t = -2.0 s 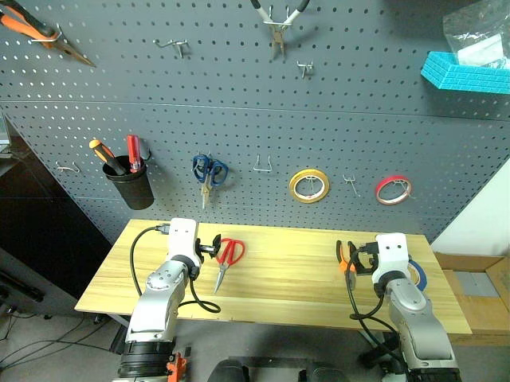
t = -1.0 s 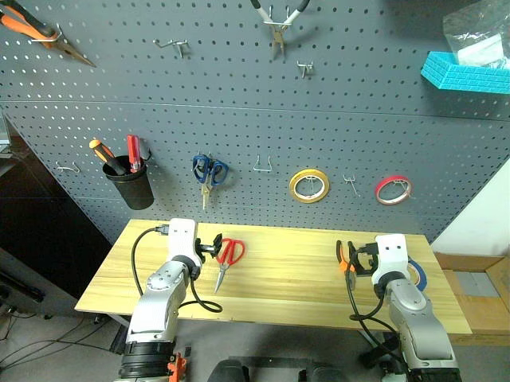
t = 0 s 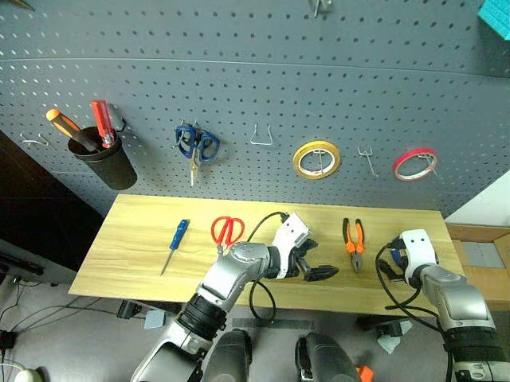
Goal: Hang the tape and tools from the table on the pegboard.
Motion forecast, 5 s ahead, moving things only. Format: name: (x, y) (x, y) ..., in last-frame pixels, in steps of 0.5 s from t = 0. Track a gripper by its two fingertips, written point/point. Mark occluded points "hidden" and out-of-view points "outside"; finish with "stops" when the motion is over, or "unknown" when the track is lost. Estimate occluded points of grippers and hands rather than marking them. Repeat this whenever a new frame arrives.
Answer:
blue tape roll: (409, 255) (412, 250) (403, 251) (395, 255) (395, 235) (387, 213) (368, 200) (348, 186) (351, 182) (368, 175) (375, 168)
orange and black pliers: (354, 244) (356, 241) (356, 241) (358, 241) (355, 247) (352, 252) (351, 254) (349, 255) (347, 252) (355, 247) (359, 243)
red-handled scissors: (226, 237) (226, 235) (226, 235) (226, 235) (226, 239) (226, 246) (225, 248) (224, 251) (222, 247) (225, 240) (228, 233)
blue screwdriver: (175, 244) (175, 241) (175, 241) (175, 240) (178, 245) (178, 252) (178, 254) (177, 257) (177, 254) (177, 247) (178, 239)
left gripper: (316, 243)/(339, 270) (331, 256)/(353, 287) (331, 251)/(354, 279) (331, 244)/(353, 273) (297, 226)/(320, 247) (291, 212)/(314, 230) (296, 204)/(320, 221) (300, 196)/(326, 212) (275, 242)/(299, 261) (276, 232)/(300, 251) (276, 241)/(301, 260)
right gripper: (379, 262)/(409, 255) (389, 259)/(414, 254) (378, 255)/(402, 253) (376, 259)/(388, 254) (368, 247)/(379, 241) (362, 231)/(376, 223) (352, 223)/(374, 210) (343, 216)/(371, 198) (331, 255)/(352, 229) (346, 232)/(370, 228) (349, 230)/(370, 226)

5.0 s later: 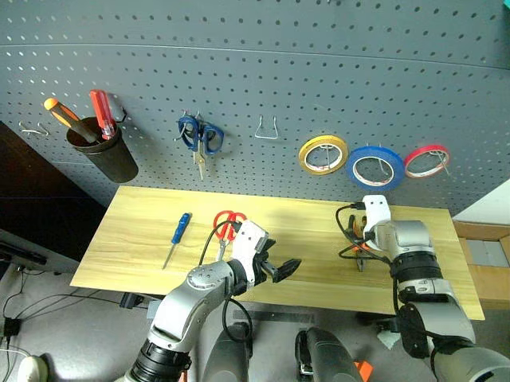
blue tape roll: (375, 168) (370, 167) (371, 168) (366, 174) (360, 181) (363, 187) stops
orange and black pliers: (359, 243) (357, 240) (360, 240) (344, 217) (324, 187) (300, 129) (296, 123) (296, 116) (284, 129) (285, 131) (287, 124)
red-handled scissors: (228, 233) (225, 233) (226, 232) (227, 239) (228, 247) stops
blue screwdriver: (178, 239) (175, 240) (175, 238) (176, 243) (177, 250) hidden (181, 252) stops
left gripper: (276, 241)/(301, 260) (274, 238)/(300, 257) (274, 239)/(300, 258) (266, 230)/(291, 248) (255, 221)/(278, 237) (246, 177)/(273, 189) (224, 155)/(253, 162) (222, 153)/(249, 159) (220, 153)/(247, 160) stops
right gripper: (349, 230)/(370, 226) (351, 231)/(367, 227) (355, 226)/(367, 224) (335, 210)/(354, 201) (310, 189)/(337, 171) (282, 131)/(317, 111) (280, 118)/(312, 103) (279, 110)/(312, 96) (269, 121)/(302, 113) (269, 124)/(301, 116) (271, 117)/(303, 109)

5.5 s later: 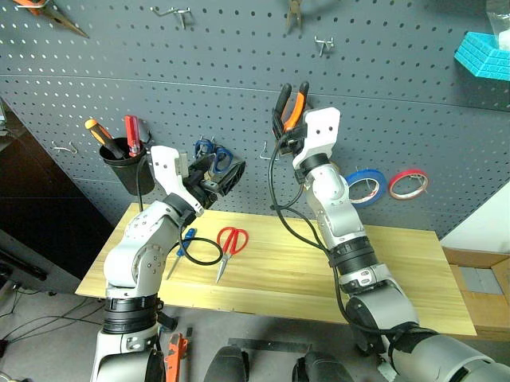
blue tape roll: (363, 187) (363, 187) (361, 187) (363, 187) (366, 182) (371, 174) (374, 171) (374, 169) (375, 169) (370, 177) (363, 185)
orange and black pliers: (290, 116) (280, 135) (276, 141) (276, 142) (276, 136) (276, 124) (278, 119) (276, 118) (276, 118) (276, 127) (275, 139)
red-handled scissors: (229, 250) (230, 249) (230, 249) (231, 249) (231, 245) (229, 237) (230, 234) (229, 233) (229, 232) (220, 225) (210, 181)
blue screwdriver: (182, 252) (182, 252) (182, 251) (183, 251) (182, 248) (180, 241) (180, 238) (178, 238) (177, 238) (179, 244) hidden
left gripper: (214, 155)/(244, 162) (215, 157)/(245, 164) (216, 158)/(246, 165) (215, 163)/(246, 169) (211, 228)/(244, 233) (205, 250)/(233, 254) (215, 246)/(234, 247) (220, 245)/(229, 246) (221, 243)/(229, 244) (213, 234)/(224, 235) (205, 195)/(218, 197)
right gripper: (273, 110)/(304, 102) (267, 129)/(296, 124) (258, 141)/(296, 126) (267, 167)/(304, 154) (285, 253)/(305, 223) (291, 272)/(303, 237) (288, 267)/(299, 232) (280, 248)/(296, 213) (276, 232)/(297, 198) (285, 215)/(311, 186) (288, 192)/(318, 167)

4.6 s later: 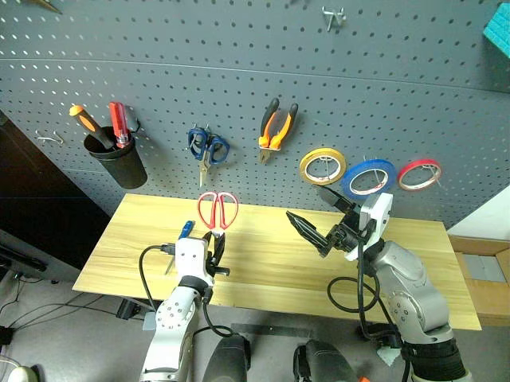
blue tape roll: (369, 179) (362, 187) (358, 190) (357, 191) (356, 189) (357, 183) (363, 175) (370, 169) (369, 168) (367, 171) (362, 183)
orange and black pliers: (276, 130) (275, 141) (274, 147) (273, 148) (271, 147) (269, 139) (271, 127) (272, 118) (270, 116) (270, 122) (273, 138)
red-handled scissors: (218, 223) (208, 174) (209, 167) (212, 177) (207, 172) (196, 163) (197, 155) (197, 147) (190, 145) (192, 148) (202, 160)
blue screwdriver: (180, 245) hidden hidden hidden hidden (177, 252) (174, 245) (172, 239) (169, 230) (166, 209) (140, 170)
left gripper: (210, 232)/(222, 233) (204, 187)/(217, 189) (204, 181)/(218, 183) (205, 191)/(223, 193) (185, 197)/(221, 198) (145, 218)/(181, 218) (153, 228)/(183, 228) (160, 236)/(181, 235) (165, 221)/(173, 221) (161, 199)/(170, 199) (133, 163)/(145, 162)
right gripper: (287, 212)/(314, 184) (288, 189)/(318, 164) (288, 181)/(321, 157) (289, 180)/(323, 157) (280, 192)/(311, 167) (242, 232)/(265, 195) (218, 229)/(241, 193) (220, 238)/(241, 203) (232, 241)/(253, 207) (254, 232)/(276, 201) (262, 197)/(291, 170)

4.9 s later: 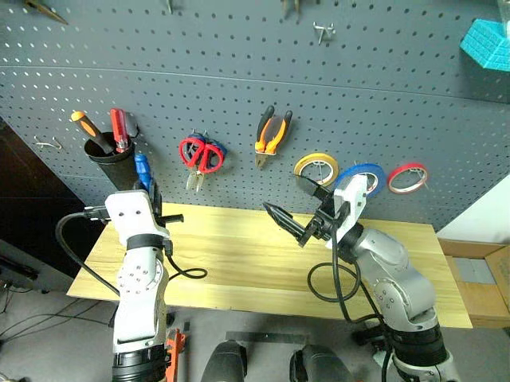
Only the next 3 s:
red-handled scissors: (200, 160) (211, 162) (211, 162) (210, 162) (212, 163) stops
blue screwdriver: (147, 187) (109, 103) (90, 98) (98, 110) (102, 123) (108, 139) (114, 154)
left gripper: (141, 180)/(152, 178) (103, 95)/(115, 95) (82, 90)/(94, 89) (90, 102)/(101, 100) (113, 110)/(137, 113) (144, 120)/(179, 126) (175, 130)/(222, 139)
right gripper: (264, 203)/(293, 175) (254, 173)/(284, 150) (240, 167)/(272, 142) (237, 171)/(269, 145) (254, 173)/(289, 150) (276, 176)/(314, 157) (298, 178)/(339, 164)

